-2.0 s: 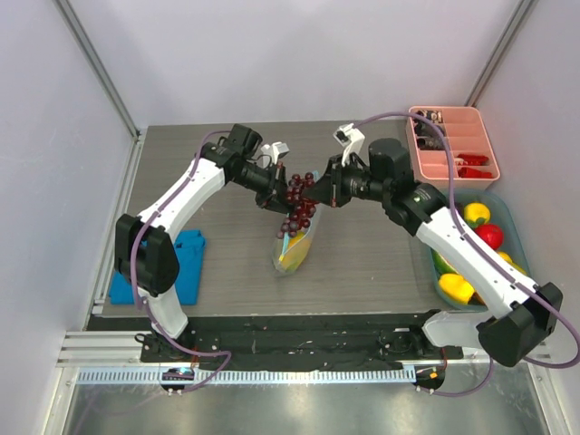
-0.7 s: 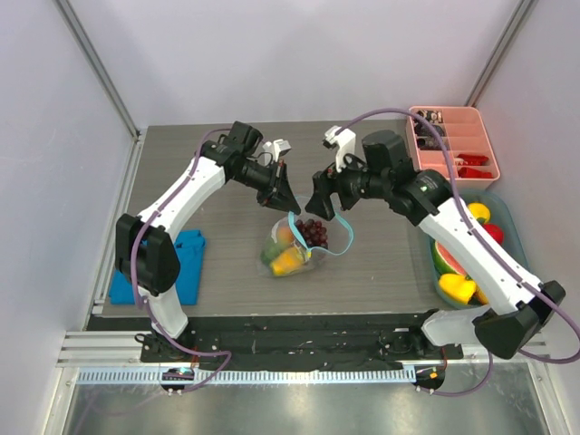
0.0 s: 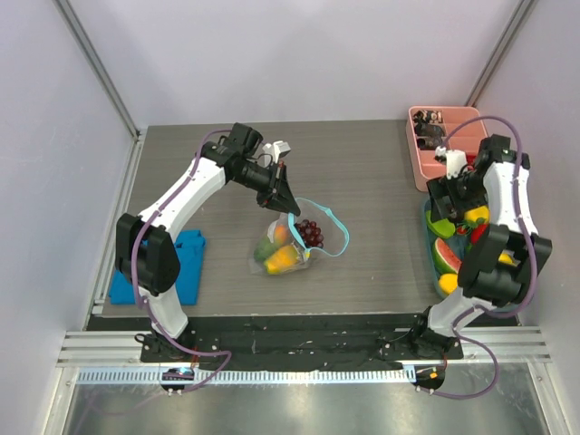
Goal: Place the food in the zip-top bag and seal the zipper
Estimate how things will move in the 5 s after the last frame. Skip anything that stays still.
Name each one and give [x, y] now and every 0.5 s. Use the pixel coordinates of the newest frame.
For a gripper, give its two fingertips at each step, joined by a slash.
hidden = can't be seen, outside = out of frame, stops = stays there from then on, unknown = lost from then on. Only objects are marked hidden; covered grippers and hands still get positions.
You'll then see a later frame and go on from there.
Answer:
light green star fruit: [440, 224] [440, 224] [439, 221] [418, 209] [355, 185] [319, 215] [309, 241] [308, 248] stops
robot's right gripper: [431, 220]/[456, 212] [433, 226]/[454, 216] [430, 231]/[444, 223] [441, 211]/[456, 203] [364, 198]/[374, 188] [328, 248]/[335, 235] [304, 237]/[318, 220] [367, 209]/[386, 200] [448, 209]/[476, 204] [435, 204]/[460, 198] [431, 215]/[452, 210]

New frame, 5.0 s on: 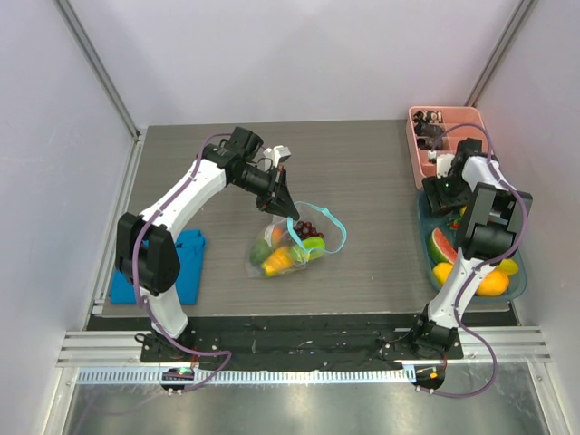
clear zip-top bag with blue zipper: [297, 241] [297, 241] [297, 241] [296, 241] [295, 241] [295, 240] [308, 230] [311, 243] [308, 242] stops
bunch of dark red grapes: [307, 233] [307, 233] [307, 233] [305, 233] [305, 232] [304, 232] [320, 217] [322, 236] stops
light green star fruit: [308, 248] [308, 248] [308, 248] [307, 250] [306, 249] [304, 250] [317, 236] [315, 267] [309, 268] [307, 266] [304, 264]
dark purple round fruit: [445, 202] [441, 190] [341, 203] [306, 234] [285, 240] [280, 242] [300, 235] [303, 251] [306, 249] stops
yellow-orange mango: [279, 261] [279, 261] [279, 261] [278, 261] [277, 263] [278, 263] [323, 260] [332, 276] [327, 276] [324, 276] [320, 275]
dark green avocado: [260, 252] [260, 252] [260, 252] [259, 252] [258, 254] [259, 256] [306, 263] [312, 285] [306, 283] [303, 281] [299, 279]
robot's left gripper: [298, 217]/[299, 217] [298, 217]/[298, 217] [298, 217]/[298, 216] [298, 217]/[298, 216] [297, 216]/[297, 216] [294, 219]/[294, 219] [278, 214]/[278, 214] [278, 227]/[278, 227] [275, 220]/[275, 220] [277, 216]/[278, 216] [275, 211]/[276, 212]
robot's right gripper: [431, 215]/[452, 210] [432, 202]/[452, 197] [339, 218]/[349, 204] [303, 244]/[313, 228] [331, 219]/[347, 208] [339, 245]/[340, 245] [337, 209]/[337, 209] [335, 223]/[335, 223] [342, 213]/[358, 206] [412, 184]/[438, 182] [449, 191]/[480, 190]

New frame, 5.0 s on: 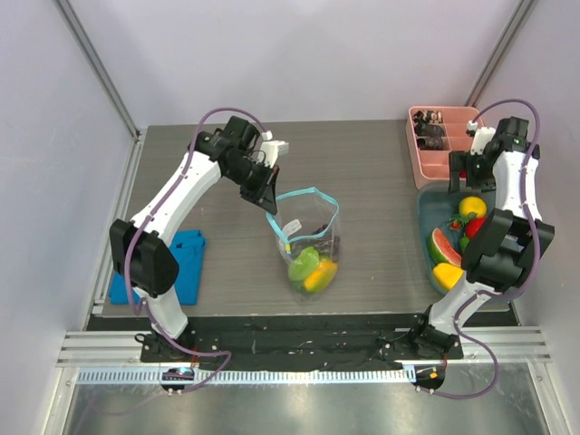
yellow-green round citrus: [472, 208] [472, 208] [469, 208] [439, 201] [368, 181] [312, 197] [307, 219] [307, 225] stops
robot's right gripper: [449, 191]/[480, 190] [453, 204]/[482, 204] [452, 207]/[480, 208] [451, 197]/[473, 199] [362, 160]/[377, 152] [300, 199]/[309, 185] [336, 181]/[357, 165] [434, 201]/[462, 196] [441, 227]/[468, 225] [431, 231]/[455, 229] [430, 248]/[454, 243]

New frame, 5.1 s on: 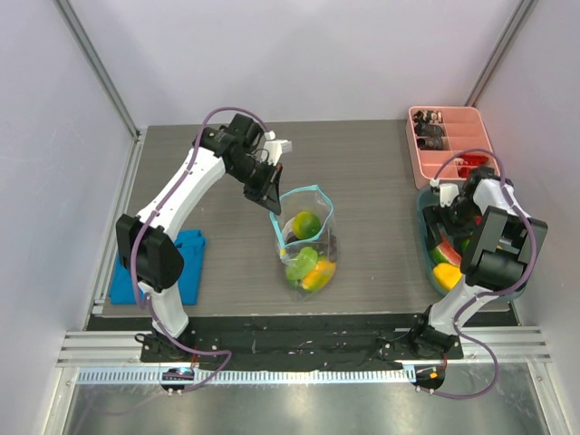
light green star fruit: [302, 264] [302, 264] [302, 264] [302, 264] [302, 264] [302, 264] [301, 264] [297, 263] [298, 266] [297, 266] [287, 259]
watermelon slice: [446, 248] [449, 244] [445, 207] [354, 177] [293, 183] [297, 205] [307, 216] [309, 236] [312, 241] [314, 241] hidden
yellow-orange mango: [318, 275] [318, 275] [317, 275] [317, 275] [317, 275] [317, 275] [316, 274] [311, 274] [311, 276] [308, 276] [296, 271]
robot's left gripper: [280, 212]/[280, 212] [280, 212]/[280, 212] [280, 212]/[280, 213] [281, 212]/[281, 212] [283, 211]/[284, 211] [284, 210]/[284, 210] [284, 210]/[284, 210] [290, 209]/[290, 209] [296, 213]/[297, 213] [301, 215]/[301, 215] [312, 229]/[317, 230]
robot's right gripper: [430, 248]/[454, 243] [434, 242]/[451, 239] [432, 198]/[449, 196] [355, 173]/[364, 167] [287, 171]/[298, 167] [288, 201]/[304, 197] [302, 216]/[318, 200] [304, 232]/[317, 200] [320, 262]/[315, 226] [313, 254]/[311, 240] [291, 243]/[291, 243]

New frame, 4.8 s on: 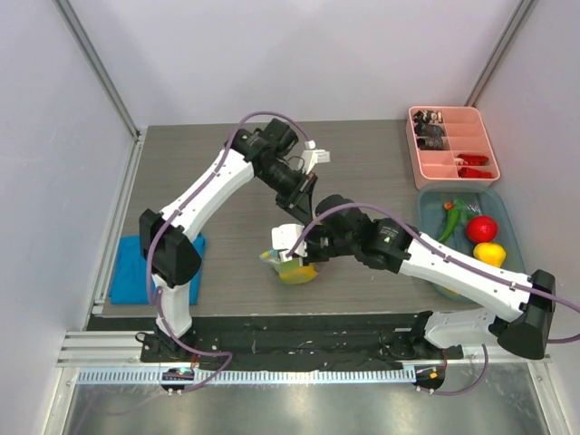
light green star fruit: [288, 261] [284, 255] [284, 254] [284, 251] [284, 250] [282, 251] [280, 252] [279, 252] [277, 253] [273, 252] [271, 250]
watermelon slice: hidden [313, 251] [312, 249] [312, 247] [314, 246] [316, 245] [314, 247] [312, 248] [309, 246] [305, 246] [303, 244]
yellow-orange mango: [298, 273] [294, 268] [294, 268] [293, 266] [293, 266] [291, 266] [290, 267] [290, 267] [289, 267] [285, 267] [283, 265]
robot's left gripper: [312, 226]/[313, 226] [252, 187]/[270, 187] [230, 227]/[246, 245] [259, 232]/[269, 255] [270, 236]/[271, 238] [270, 235]/[270, 236] [269, 238]/[269, 238] [270, 240]/[270, 240] [268, 237]/[268, 237] [264, 236]/[264, 237] [261, 234]/[261, 235]
robot's right gripper: [293, 246]/[293, 246] [294, 240]/[294, 240] [291, 238]/[291, 238] [289, 235]/[289, 235] [290, 233]/[290, 231] [270, 242]/[274, 211] [261, 248]/[261, 227] [262, 239]/[262, 231] [271, 227]/[271, 226] [300, 218]/[300, 218] [337, 214]/[337, 213]

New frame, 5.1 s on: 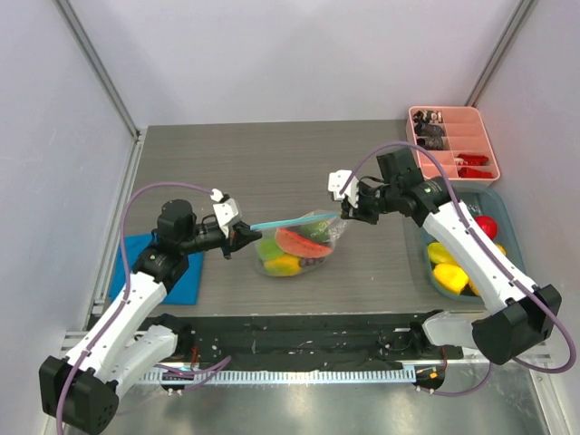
clear zip-top bag with blue zipper: [298, 244] [303, 242] [307, 239] [307, 239] [307, 240] [306, 240] [305, 241] [300, 243] [296, 241] [288, 244] [286, 244]
yellow-green round citrus: [315, 232] [320, 231] [327, 229] [327, 229] [328, 230] [328, 230] [328, 231] [324, 234] [321, 233] [313, 235] [312, 236]
watermelon slice: [303, 244] [305, 242] [312, 240] [312, 241] [312, 242] [312, 242] [311, 242] [302, 247] [296, 243] [286, 247] [286, 247]
robot's left gripper: [260, 233]/[260, 233] [260, 232]/[261, 232] [262, 203]/[271, 225] [297, 217]/[302, 235] [297, 228]/[297, 228] [302, 198]/[308, 224] [311, 221]/[311, 221] [303, 223]/[303, 224] [294, 224]/[294, 224] stops
robot's right gripper: [344, 214]/[344, 213] [358, 216]/[358, 215] [361, 212]/[361, 212] [359, 212]/[360, 212] [362, 214]/[363, 213] [362, 214]/[362, 214] [361, 214]/[361, 214] [357, 216]/[357, 216] [360, 226]/[364, 204] [348, 227]/[352, 202] [334, 224]/[334, 216]

